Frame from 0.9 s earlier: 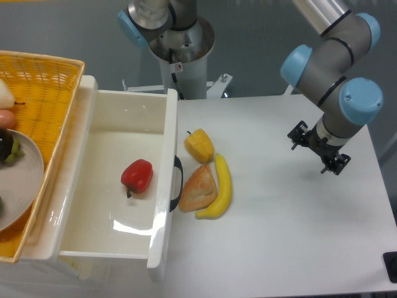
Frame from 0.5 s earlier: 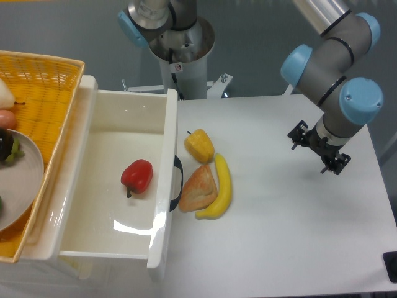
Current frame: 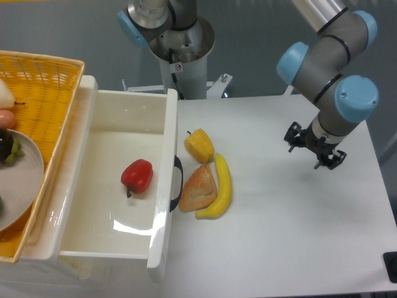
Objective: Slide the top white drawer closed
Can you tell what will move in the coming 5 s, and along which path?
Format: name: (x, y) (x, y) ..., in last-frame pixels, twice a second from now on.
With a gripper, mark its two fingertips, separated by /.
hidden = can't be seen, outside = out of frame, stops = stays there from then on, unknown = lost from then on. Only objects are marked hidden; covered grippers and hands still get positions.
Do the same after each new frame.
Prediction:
white drawer with black handle: (120, 180) (120, 180) (120, 180) (120, 180) (120, 180) (120, 180) (120, 180) (120, 180) (117, 179) (110, 178) (102, 178)
red bell pepper: (137, 176) (137, 176) (137, 176) (137, 176) (137, 176) (137, 176) (137, 176) (137, 176) (133, 176) (127, 175) (119, 174)
gripper: (317, 166)/(292, 149) (286, 153)/(283, 152) (260, 161)/(260, 161) (236, 163)/(236, 163) (225, 177)/(225, 177) (214, 182)/(214, 182) (199, 185)/(199, 185) (187, 186)/(187, 186) (177, 185)/(177, 185) (171, 182)/(171, 182) (166, 181)/(166, 181)

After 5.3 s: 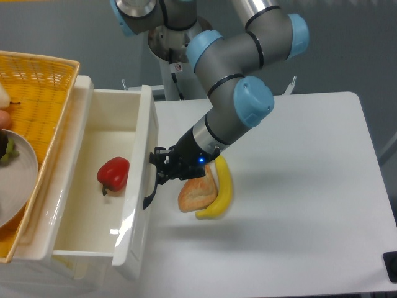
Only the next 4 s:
white drawer with black handle: (97, 178) (81, 178) (66, 178) (52, 178) (43, 178) (39, 178) stops
red bell pepper: (114, 174) (98, 174) (82, 174) (74, 174) hidden hidden hidden hidden hidden
white drawer cabinet: (45, 193) (45, 193) (45, 193) (43, 193) (39, 193) stops
yellow wicker basket with plate and food: (23, 150) (23, 150) (23, 150) (22, 150) (18, 151) stops
gripper: (159, 181)/(159, 181) (143, 180)/(143, 180) (128, 180)/(128, 180) (113, 180)/(113, 180) (103, 181)/(103, 181) (103, 182)/(103, 182) (158, 187)/(158, 187) (237, 181)/(226, 180) (301, 167)/(267, 164)

